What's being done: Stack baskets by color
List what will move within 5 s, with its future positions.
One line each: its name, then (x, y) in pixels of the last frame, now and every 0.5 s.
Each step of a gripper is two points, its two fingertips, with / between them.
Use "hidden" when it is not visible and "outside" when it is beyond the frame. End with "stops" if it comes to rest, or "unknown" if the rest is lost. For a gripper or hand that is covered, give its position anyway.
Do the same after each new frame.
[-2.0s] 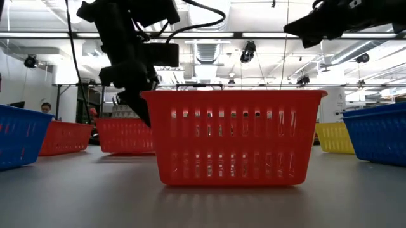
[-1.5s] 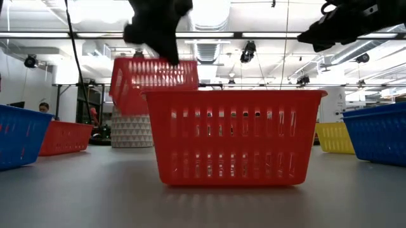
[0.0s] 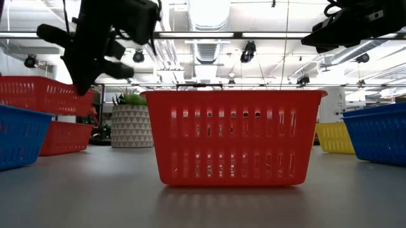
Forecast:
red plastic basket: (44, 96) (46, 106) (49, 114) (50, 123) (49, 134) stops
robot's left gripper: (81, 94)/(81, 94) (83, 100)/(83, 100) (84, 104)/(84, 104) (82, 103)/(87, 106) (96, 93)/(102, 95) (182, 72)/(185, 70) (199, 51)/(200, 47) (190, 32)/(188, 27) (176, 34)/(172, 29) (164, 36)/(160, 31) (162, 29)/(158, 23)
robot's right gripper: (304, 39)/(304, 39) (304, 39)/(304, 39) (304, 39)/(304, 39) (304, 39)/(304, 39) (304, 39)/(304, 39) (304, 42)/(304, 42) (305, 46)/(305, 46) (307, 52)/(307, 52) (303, 54)/(303, 54) (309, 20)/(309, 20) (339, 24)/(339, 24)

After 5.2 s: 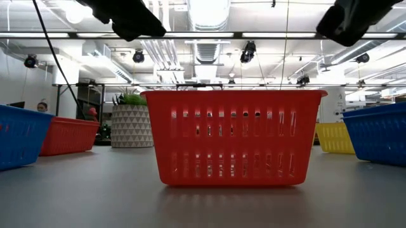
robot's left gripper: (162, 29)/(158, 24) (161, 30)/(158, 25) (165, 24)/(161, 19) (168, 17)/(165, 11) (168, 17)/(165, 10) (169, 16)/(165, 10) (169, 16)/(166, 9) outside outside outside outside
robot's right gripper: (355, 29)/(355, 29) (380, 42)/(380, 42) outside outside outside outside outside/(390, 4) outside outside outside outside

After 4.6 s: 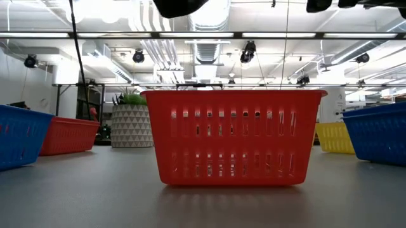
red plastic basket: (233, 137) (233, 137) (233, 137) (209, 116) (170, 81) (130, 56) (83, 72) (53, 89) (48, 107) (46, 124) (46, 130)
robot's left gripper: outside (217, 18)/outside (238, 69)/(242, 42) (224, 112)/(226, 102) (197, 91)/(197, 91) (101, 32)/(101, 32) (51, 54)/(51, 54) (33, 79)/(33, 79) (28, 95)/(28, 95) (32, 96)/(24, 98) (79, 42)/(74, 42)

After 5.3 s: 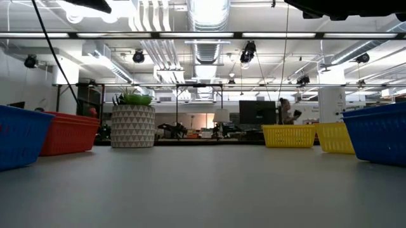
blue plastic basket: (18, 137) (18, 137) (18, 137) (18, 137) (18, 137) (18, 137) (20, 135) (83, 105) (187, 56) (291, 6) (365, 30)
robot's left gripper: (110, 9)/(106, 6) (143, 11)/(139, 9) (152, 31)/(149, 30) (94, 37)/(84, 27) outside outside outside outside outside outside outside
robot's right gripper: outside (290, 0)/(287, 2) (322, 41)/(318, 44) (318, 44)/(314, 45) (303, 25)/(299, 26) (314, 31)/(309, 32) (321, 25)/(316, 27) (339, 20)/(334, 22) (354, 5)/(347, 8) outside outside

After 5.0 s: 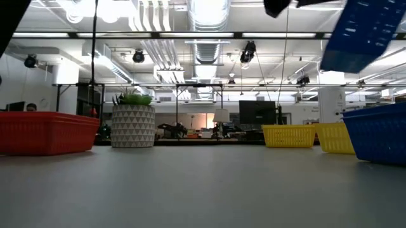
blue plastic basket: (365, 30) (379, 58) (380, 61) (381, 64) (383, 67) stops
robot's right gripper: outside outside outside outside outside outside outside outside (393, 7)/(393, 30) (369, 32)/(373, 45) (371, 48)/(375, 58)

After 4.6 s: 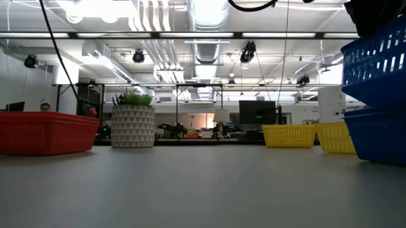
blue plastic basket: (381, 67) (382, 68) (378, 65) (374, 43) (355, 42) (364, 69) (366, 109) (367, 127) stops
stack of blue plastic baskets: (383, 134) (383, 134) (375, 135) (369, 135) stops
robot's right gripper: (370, 37)/(374, 49) (371, 48)/(376, 58) (377, 51)/(377, 51) outside outside outside outside outside (343, 5)/(338, 7) (337, 61)/(337, 61) (393, 84)/(375, 88)

